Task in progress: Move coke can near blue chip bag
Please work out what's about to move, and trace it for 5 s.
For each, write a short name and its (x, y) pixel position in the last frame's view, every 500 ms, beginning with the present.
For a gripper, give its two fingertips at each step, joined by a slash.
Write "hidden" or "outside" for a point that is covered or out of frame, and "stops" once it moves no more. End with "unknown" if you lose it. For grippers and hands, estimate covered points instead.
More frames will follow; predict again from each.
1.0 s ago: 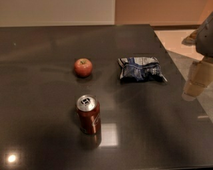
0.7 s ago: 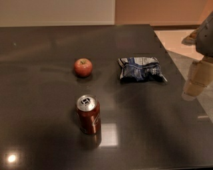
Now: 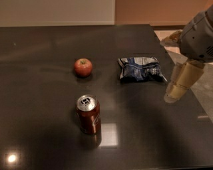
red coke can: (89, 115) (89, 115) (89, 115) (89, 115) (89, 115) (90, 113) (95, 109) (104, 103) (124, 90) (138, 85) (145, 80)
robot gripper: (161, 43)/(169, 100) (134, 46)/(144, 105) (110, 59)/(123, 115) (92, 73)/(108, 125) (84, 83)/(101, 131) (82, 90)/(97, 131) (88, 91)/(96, 121) (98, 88)/(102, 110) (119, 76)/(120, 96) (134, 71)/(134, 89) (142, 67)/(140, 84)

